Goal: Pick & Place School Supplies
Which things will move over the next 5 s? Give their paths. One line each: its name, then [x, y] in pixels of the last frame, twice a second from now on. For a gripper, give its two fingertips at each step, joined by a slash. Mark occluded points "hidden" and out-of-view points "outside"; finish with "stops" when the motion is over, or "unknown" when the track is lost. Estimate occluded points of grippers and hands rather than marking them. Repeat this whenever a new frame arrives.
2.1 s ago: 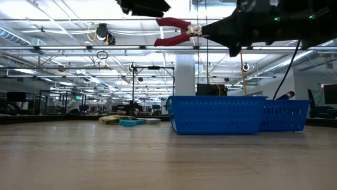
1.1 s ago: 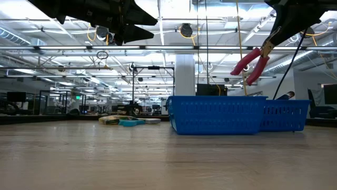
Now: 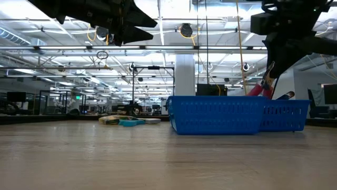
red-handled hole punch: [261, 91] [263, 95] [269, 98] [275, 98] stops
yellow and green crayon box: [114, 120] [114, 120] [114, 120] [114, 120] [114, 120] [114, 120] [114, 120] [114, 120] [117, 120] [93, 121] [79, 121]
robot's left gripper: [154, 36]/[158, 24] [154, 38]/[157, 26] [154, 38]/[157, 26] [153, 40]/[157, 27] [145, 58]/[151, 45] [120, 86]/[132, 80] [101, 109]/[116, 106] [122, 108]/[135, 103] [117, 123]/[130, 118] [81, 111]/[95, 107] [71, 112]/[84, 114]
robot's right gripper: [271, 83]/[269, 82] [273, 88]/[268, 85] [290, 95]/[277, 92] [284, 63]/[273, 68] outside [259, 6]/[252, 14] [254, 16]/[247, 26] stops

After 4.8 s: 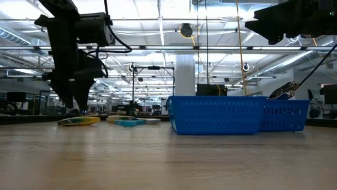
yellow and green crayon box: [79, 121] [79, 121] [97, 106] [115, 90] [132, 75] [147, 64] [162, 53] [169, 50] [171, 49] [179, 54] [196, 68]
robot's left gripper: [72, 108]/[85, 110] [62, 121]/[74, 125] [62, 127]/[71, 130] [79, 122]/[81, 123] [131, 70]/[130, 74] [153, 44]/[153, 50] [159, 54]/[159, 60] [168, 51]/[168, 58] [169, 50]/[169, 57] [171, 47]/[173, 53] [170, 57]/[173, 63]
robot's right gripper: [253, 18]/[247, 28] [253, 18]/[247, 28] [253, 18]/[247, 28] [253, 18]/[246, 28] [222, 32]/[221, 44] [181, 36]/[185, 50] [175, 36]/[177, 51] [175, 43]/[178, 58] [176, 49]/[177, 53] [188, 57]/[189, 59] [207, 67]/[207, 69]

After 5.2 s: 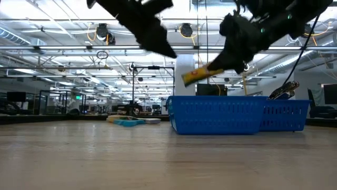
yellow and green crayon box: [202, 73] [198, 89] [199, 91] hidden hidden hidden hidden hidden hidden hidden hidden
yellow and white packet: [120, 119] [120, 119] [120, 119] [120, 119] [120, 119] [120, 119] [120, 119] [114, 119] [107, 119] [100, 119] [109, 118]
teal eraser: [123, 122] [123, 122] [123, 122] [123, 122] [123, 122] [123, 122] [123, 122] [119, 123] [113, 123] [107, 123] [107, 123]
robot's left gripper: [175, 53]/[178, 56] [178, 32]/[179, 27] [157, 25]/[158, 16] [157, 28]/[159, 20] [123, 82]/[130, 81] [118, 107]/[126, 106] [124, 116]/[131, 118] [102, 109]/[108, 111] [92, 101]/[91, 103] [82, 125]/[78, 128] [88, 124]/[84, 128]
robot's right gripper: [206, 75]/[206, 76] [202, 92]/[202, 92] [204, 94]/[204, 94] [202, 90]/[203, 90] [206, 47]/[205, 50] [205, 46]/[205, 49] [205, 47]/[205, 50] [205, 48]/[205, 51] [206, 52]/[206, 54] stops

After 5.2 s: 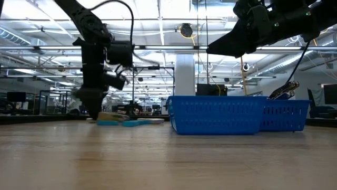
yellow and white packet: [113, 117] [119, 118] [124, 119] [128, 118] [132, 117] [147, 94] [164, 75] [183, 76] [197, 87] hidden hidden
teal eraser: [142, 122] [146, 122] [151, 122] stops
robot's left gripper: [98, 117]/[96, 121] [109, 116]/[106, 120] [122, 113]/[120, 117] [122, 125]/[121, 129] [122, 123]/[121, 125] [131, 101]/[132, 102] [157, 82]/[157, 81] [177, 86]/[177, 85] [188, 95]/[189, 95] [180, 88]/[181, 87] [156, 75]/[158, 75]
robot's right gripper: [207, 53]/[206, 55] [207, 52]/[206, 55] [207, 52]/[206, 55] [207, 53]/[206, 56] [207, 53]/[206, 56] [210, 47]/[210, 51] [237, 44]/[235, 49] [240, 44]/[238, 49] stops

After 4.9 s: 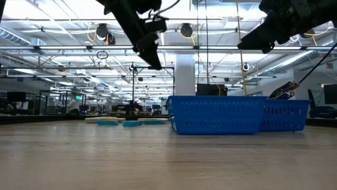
yellow, green and white packet: [153, 121] [153, 121] [153, 121] [154, 121] [162, 109] [175, 89] [192, 74] [197, 94] [197, 96] hidden hidden
robot's left gripper: [160, 70]/[162, 70] [151, 105]/[152, 108] [150, 119]/[149, 122] [146, 124]/[147, 124] [145, 123]/[146, 124] [151, 92]/[152, 91] [183, 80]/[184, 80] [186, 102]/[188, 103] [185, 100]/[188, 99] [155, 81]/[157, 80] [104, 107]/[107, 110]

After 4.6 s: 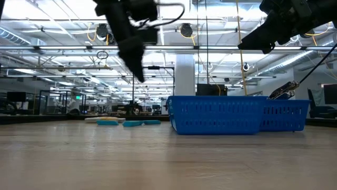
yellow and white packet: [102, 120] [102, 120] [106, 119] [107, 120] [107, 120] [107, 120] [107, 120] [110, 120] [125, 107] [149, 87] [170, 70]
robot's left gripper: [144, 83]/[145, 82] [99, 110]/[102, 114] [99, 120]/[99, 122] [100, 121]/[102, 122] [101, 120]/[101, 123] [101, 121]/[101, 123] [99, 124]/[100, 126] [103, 123]/[104, 125] [110, 116]/[112, 117] [139, 93]/[140, 92] [165, 77]/[166, 75]

